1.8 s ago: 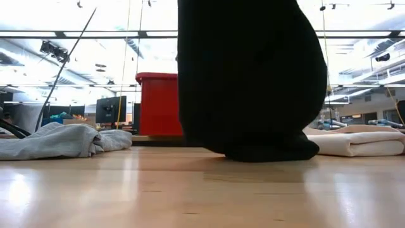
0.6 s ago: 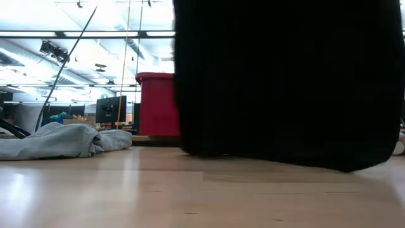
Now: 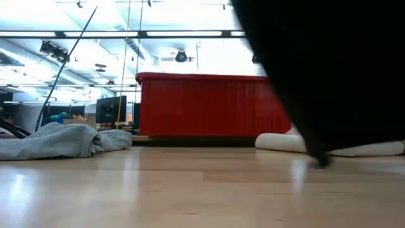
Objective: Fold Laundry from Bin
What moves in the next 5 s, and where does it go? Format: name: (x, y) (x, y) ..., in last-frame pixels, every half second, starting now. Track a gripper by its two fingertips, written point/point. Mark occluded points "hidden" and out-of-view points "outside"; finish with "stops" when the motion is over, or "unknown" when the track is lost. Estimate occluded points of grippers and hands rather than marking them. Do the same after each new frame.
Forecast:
black T-shirt: (335, 67) (348, 89) hidden hidden (296, 61) (243, 114) (237, 106) (239, 110) (242, 108) (249, 110) (252, 107)
robot's left gripper: outside outside outside outside outside outside (180, 2)/(180, 2) (182, 28)/(182, 28) (199, 17)/(199, 18) (215, 18)/(215, 18) (216, 12)/(216, 12)
robot's right gripper: outside outside outside outside (284, 9)/(284, 9) (268, 29)/(268, 28) (272, 34)/(272, 34) (274, 41)/(274, 41) (287, 35)/(286, 35) (310, 36)/(310, 36) (332, 40)/(331, 40)

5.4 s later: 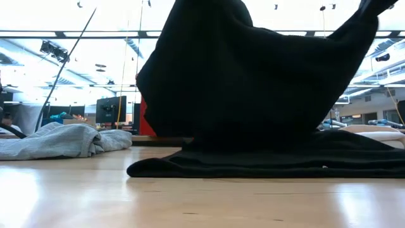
black T-shirt: (254, 103) (249, 107) (246, 110) (243, 112) (242, 107) (241, 107) (244, 105) (247, 160) (247, 160) (247, 160) (254, 155)
robot's left gripper: (219, 2)/(219, 2) (227, 5)/(227, 5) (222, 38)/(222, 38) (210, 31)/(212, 21) outside outside outside outside outside stops
robot's right gripper: (360, 25)/(359, 25) outside outside outside (401, 33)/(364, 47) (301, 114)/(296, 110) outside/(399, 94) outside/(390, 63) (301, 106)/(289, 108) (284, 138)/(273, 136) (304, 85)/(303, 85)

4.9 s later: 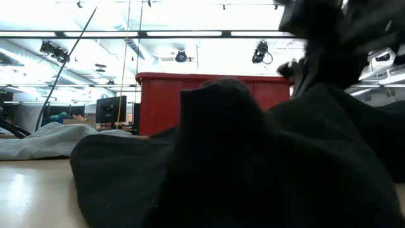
black T-shirt: (247, 160) (275, 142) (269, 158) (269, 158) (269, 158) (269, 158) (269, 158) (269, 157) (223, 152) (212, 162) (210, 165)
robot's left gripper: outside outside outside outside (233, 98)/(244, 100) (175, 117)/(171, 128) (201, 125)/(196, 138) (205, 135)/(203, 141) (209, 45)/(209, 45) (170, 106)/(170, 107) (154, 102)/(154, 104)
robot's right gripper: (291, 118)/(289, 118) outside outside outside outside (381, 62)/(365, 67) (384, 69)/(366, 75) (383, 55)/(362, 62) (359, 34)/(344, 43) (327, 78)/(316, 81) (292, 70)/(284, 72)

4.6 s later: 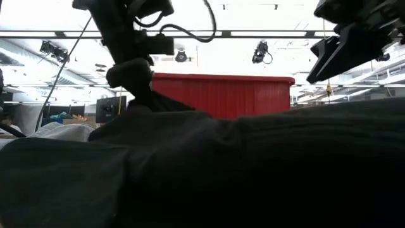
black T-shirt: (212, 165) (210, 165) (207, 166) (206, 166) (206, 165) (205, 159) (202, 138) (199, 132) (199, 120) (199, 120) (234, 104)
robot's left gripper: (157, 110)/(157, 110) (152, 101)/(152, 105) (158, 84)/(158, 82) (167, 118)/(176, 114) (144, 150)/(153, 149) (182, 98)/(182, 97) (193, 22)/(193, 21) outside outside outside outside
robot's right gripper: (319, 80)/(309, 83) (287, 70)/(279, 73) (264, 72)/(260, 74) (243, 83)/(239, 83) (237, 94)/(233, 93) (242, 98)/(236, 97) (259, 25)/(246, 25) (247, 22)/(229, 30) (278, 23)/(248, 43) (261, 8)/(244, 22) outside

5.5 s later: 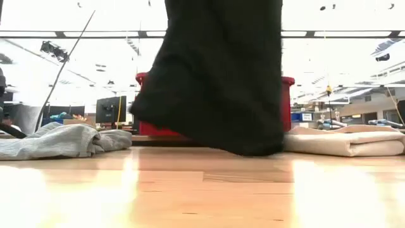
black T-shirt: (218, 76) (220, 67) (256, 82) (255, 97) (218, 116) (201, 127) (191, 134) (179, 141) (154, 145) (174, 144) (180, 144)
robot's left gripper: outside outside outside (206, 11)/(205, 10) (173, 81)/(173, 81) (155, 93)/(157, 94) (156, 93)/(161, 97) (174, 131)/(176, 137) (177, 135)/(166, 130) (154, 100)/(145, 89) (151, 121)/(144, 122)
robot's right gripper: outside outside outside (369, 50)/(362, 52) (280, 89)/(276, 89) (247, 111)/(245, 110) (249, 106)/(250, 108) (262, 121)/(255, 121) (246, 118)/(240, 118) (302, 142)/(293, 139) (318, 81)/(302, 87)

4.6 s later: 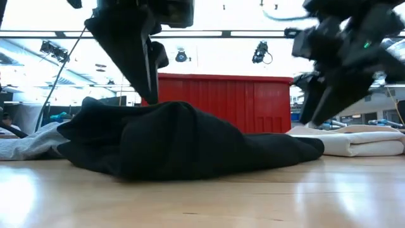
black T-shirt: (180, 144) (180, 144) (180, 144) (179, 144) (208, 143) (205, 146) (202, 147) (201, 147) (192, 144) (184, 134) (185, 128)
robot's left gripper: (154, 104)/(145, 95) (152, 120)/(145, 122) (198, 80)/(200, 80) (205, 138)/(208, 140) (208, 156)/(208, 160) (205, 106)/(207, 102) (183, 128)/(189, 125) (175, 155)/(177, 155) (184, 129)/(184, 129) (192, 88)/(192, 88) (183, 80)/(183, 80)
robot's right gripper: (311, 127)/(299, 126) (319, 81)/(300, 87) (322, 136)/(311, 133) (327, 166)/(319, 162) (294, 142)/(295, 135) (311, 132)/(306, 129) (307, 124)/(300, 123) (306, 135)/(297, 132) (311, 105)/(298, 104) (269, 73)/(261, 75) (226, 149)/(224, 144)

